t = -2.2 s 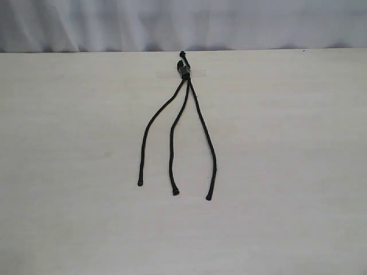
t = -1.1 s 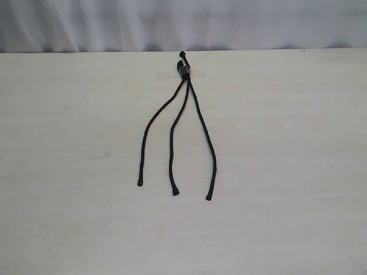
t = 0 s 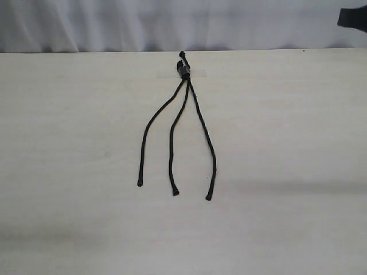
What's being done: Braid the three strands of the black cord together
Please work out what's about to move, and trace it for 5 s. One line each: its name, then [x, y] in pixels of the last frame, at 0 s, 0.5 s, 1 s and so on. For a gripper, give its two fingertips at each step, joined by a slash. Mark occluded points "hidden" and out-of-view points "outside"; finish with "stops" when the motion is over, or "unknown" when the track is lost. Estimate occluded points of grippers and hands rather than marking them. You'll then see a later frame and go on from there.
black three-strand cord: [178, 127] [178, 127] [178, 127] [178, 127] [176, 123] [172, 118] [165, 117] [165, 121] [165, 121] [166, 121] [175, 110]
robot's left gripper: outside [67, 63]/[67, 63] [158, 126]/[178, 139] [163, 142]/[184, 158] [174, 153]/[175, 154] [136, 97]/[137, 98] [103, 100]/[104, 100] [93, 103]/[109, 110] outside stops
robot's right gripper: outside [250, 102]/[252, 101] [233, 97]/[253, 90] [242, 95]/[263, 89] [241, 96]/[262, 90] [241, 96]/[262, 90] [240, 96]/[262, 90] [238, 96]/[260, 90] [138, 160]/[156, 144] [146, 169]/[148, 167] [204, 89]/[206, 88]

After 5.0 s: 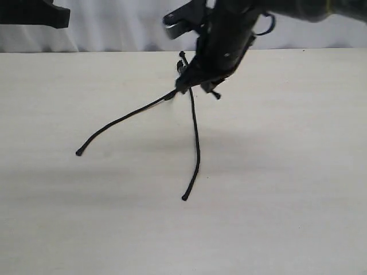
black three-strand cord: [175, 110] [182, 114] [185, 117] [185, 119] [185, 119] [185, 119] [183, 118] [180, 117] [180, 117] [179, 117] [172, 114]
robot's left gripper: outside outside outside [59, 9]/[59, 9] [191, 130]/[207, 147] [192, 153]/[208, 174] [192, 155]/[192, 155] [124, 110]/[125, 110] [169, 133]/[179, 144] [169, 151]/[176, 158] [141, 119]/[142, 120]
robot's right gripper: [204, 89]/[206, 88] [274, 110]/[276, 110] [269, 123]/[280, 121] [264, 97]/[290, 92] [280, 73]/[282, 73] stops

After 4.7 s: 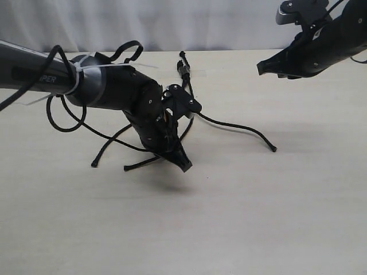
black three-strand cord: [179, 117] [167, 112] [179, 116] [188, 119] [185, 121] [184, 122] [184, 123] [184, 123] [184, 123] [185, 119] [189, 119]
robot's left gripper: [170, 154]/[170, 155] [123, 111]/[123, 111] [140, 144]/[141, 144] [169, 129]/[170, 130] [147, 138]/[148, 138] [138, 132]/[154, 144] [141, 78]/[143, 79] [72, 1]/[72, 1] [72, 5]/[72, 5] stops
robot's right gripper: [281, 73]/[283, 72] [281, 73]/[283, 72] [281, 73]/[283, 72] [281, 73]/[283, 72] [281, 73]/[283, 72] [281, 73]/[283, 72] [265, 89]/[267, 89] [187, 147]/[202, 137] [184, 181]/[198, 164] [209, 127]/[210, 124] [227, 124]/[228, 122]

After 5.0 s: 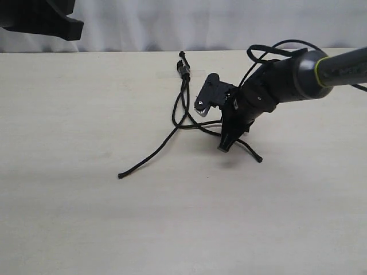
black three-strand cord: [189, 119] [186, 124] [186, 124] [187, 126] [185, 129] [186, 129] [186, 129] [187, 124] [191, 122] [193, 121] [194, 121]
robot's right gripper: [227, 124]/[228, 122] [222, 159]/[222, 158] [214, 149]/[215, 148] [223, 163]/[224, 161] [188, 179]/[189, 177] [207, 160]/[210, 152] [192, 197]/[200, 172] [212, 155]/[213, 153] [243, 140]/[244, 138] [251, 121]/[253, 120] [252, 127]/[254, 124]

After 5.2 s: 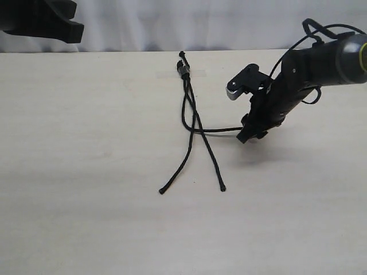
robot's left gripper: [73, 11]/[73, 11] outside outside outside outside outside outside outside stops
robot's right gripper: [245, 136]/[260, 121] [289, 41]/[292, 40] outside outside outside outside outside outside outside outside outside

